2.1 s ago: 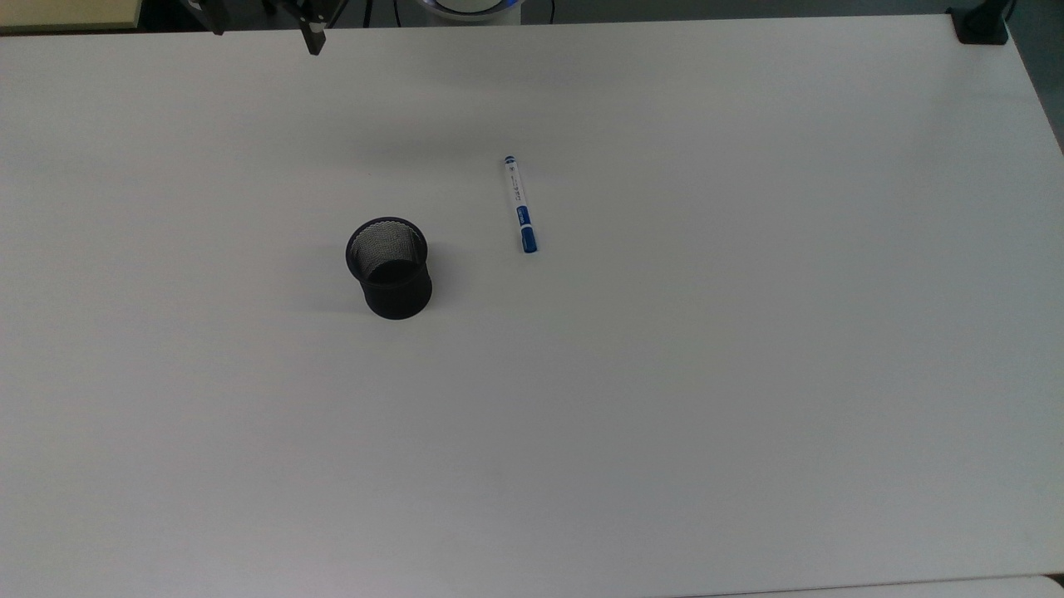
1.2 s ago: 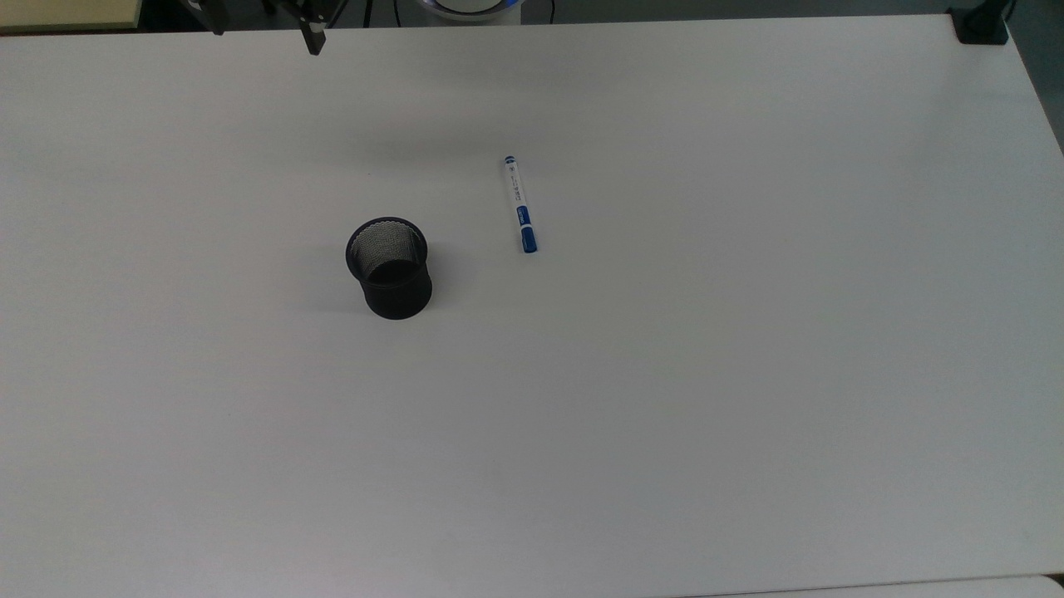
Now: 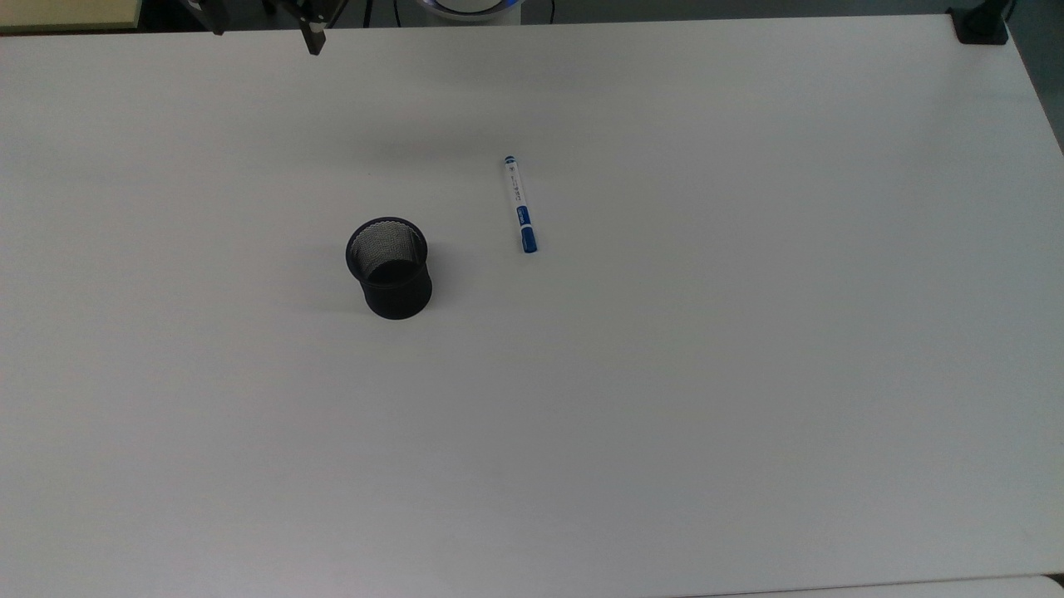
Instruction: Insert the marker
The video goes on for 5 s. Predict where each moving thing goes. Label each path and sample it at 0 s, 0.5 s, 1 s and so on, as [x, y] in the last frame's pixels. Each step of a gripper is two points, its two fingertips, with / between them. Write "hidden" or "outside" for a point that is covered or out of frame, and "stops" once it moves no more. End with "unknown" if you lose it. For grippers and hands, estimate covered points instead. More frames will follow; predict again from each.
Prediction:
gripper: [227, 36]/[314, 53] [232, 32]/[318, 49] [236, 29]/[322, 45] [240, 30]/[325, 45] [254, 36]/[340, 49] [287, 52]/[372, 54] [336, 71]/[419, 70] [391, 112]/[470, 107] [439, 182]/[514, 180] [475, 222]/[545, 221] [491, 241]/[550, 241]

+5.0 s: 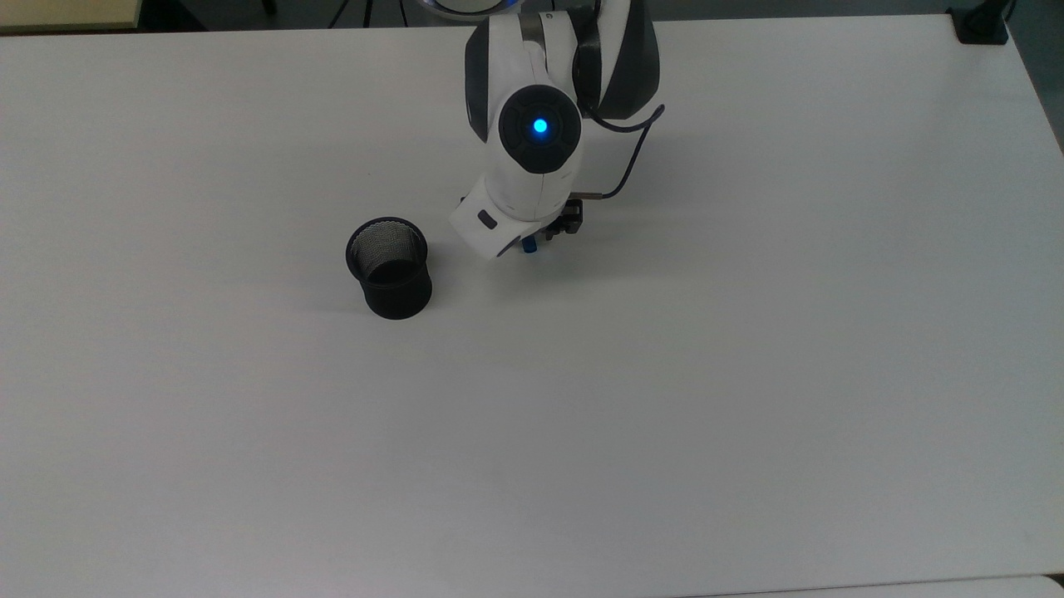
blue and white marker: [520, 204] [520, 205] [517, 205] [499, 197] [454, 186] [408, 199] [398, 266] [385, 280] [361, 273] [354, 267] [346, 264]
gripper: [491, 241]/[550, 241] [508, 242]/[536, 242] [514, 242]/[527, 242] [496, 233]/[510, 233] [426, 198]/[442, 200] [391, 219]/[406, 223] [372, 290]/[386, 296] [367, 300]/[381, 307] [334, 291]/[348, 298] [322, 286]/[337, 292] [316, 286]/[332, 292]

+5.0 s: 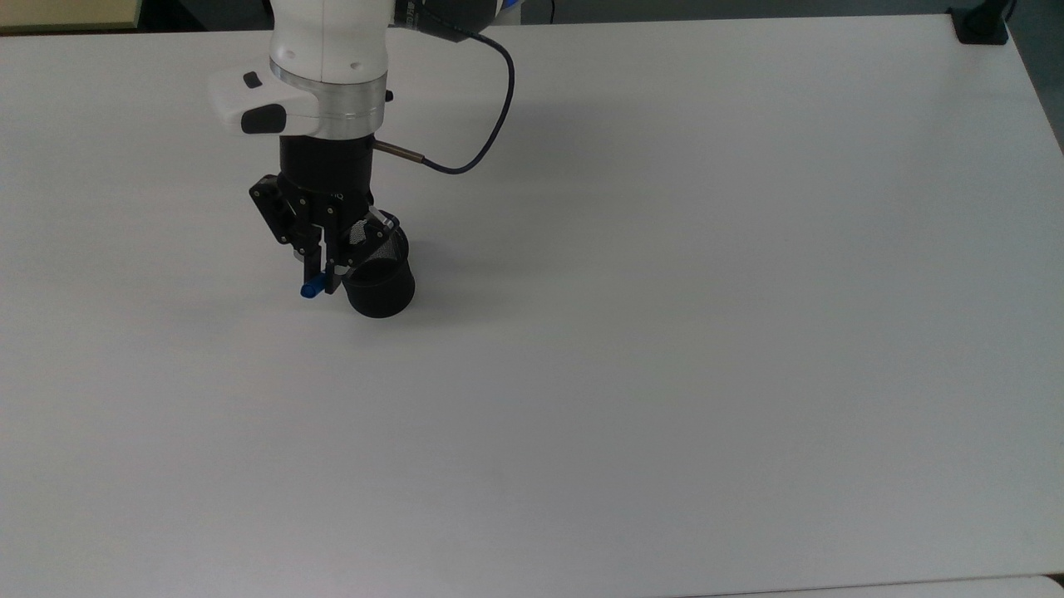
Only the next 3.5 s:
blue and white marker: [346, 264] [352, 270] [362, 270] [371, 276] stops
gripper: [316, 287]/[332, 292] [328, 296]/[344, 301] [344, 297]/[360, 301] [350, 296]/[372, 302] [341, 274]/[375, 283] [313, 141]/[397, 152] [255, 24]/[343, 29] [274, 43]/[361, 46]

